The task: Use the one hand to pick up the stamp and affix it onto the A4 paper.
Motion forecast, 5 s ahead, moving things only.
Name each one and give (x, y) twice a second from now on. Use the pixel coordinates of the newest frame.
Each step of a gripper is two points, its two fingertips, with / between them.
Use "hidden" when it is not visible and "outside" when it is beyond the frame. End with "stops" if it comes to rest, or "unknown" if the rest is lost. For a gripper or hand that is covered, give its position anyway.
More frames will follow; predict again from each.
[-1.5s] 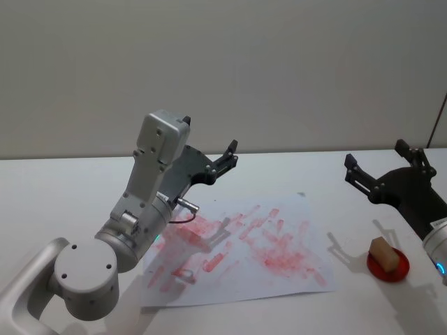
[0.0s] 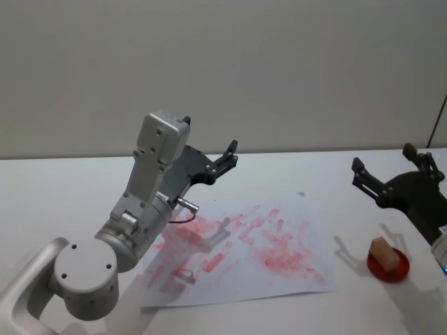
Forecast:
wooden stamp: (384, 254) (384, 254) (384, 254) (384, 254) (383, 255) (382, 256) (381, 256) (371, 239) (341, 218) (296, 210) (273, 234)
robot's right gripper: (355, 164)/(403, 149) (388, 203)/(438, 191) (383, 235)/(429, 222) (365, 261)/(407, 246) (357, 265)/(397, 248) (362, 262)/(386, 251) (370, 259)/(379, 255) (365, 245)/(374, 240) (331, 211)/(339, 206) (284, 208)/(291, 202) (261, 237)/(268, 232)

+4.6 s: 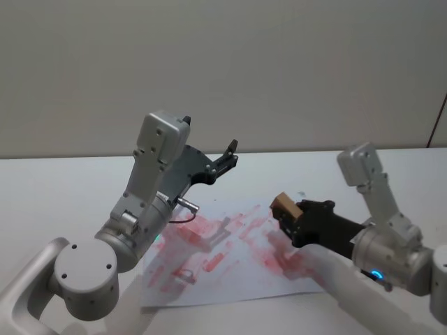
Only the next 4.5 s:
wooden stamp: (287, 209) (270, 241) (268, 246) (272, 230) (297, 188) (354, 184) (406, 218) (413, 237) (403, 245) (389, 251)
robot's right gripper: (276, 213)/(284, 207) (260, 244)/(266, 239) (259, 255)/(265, 249) (262, 234)/(268, 228) (286, 191)/(294, 185) (342, 184)/(352, 180) (392, 218)/(403, 216) (404, 242)/(414, 239) (394, 247)/(404, 244) (381, 251)/(401, 246)

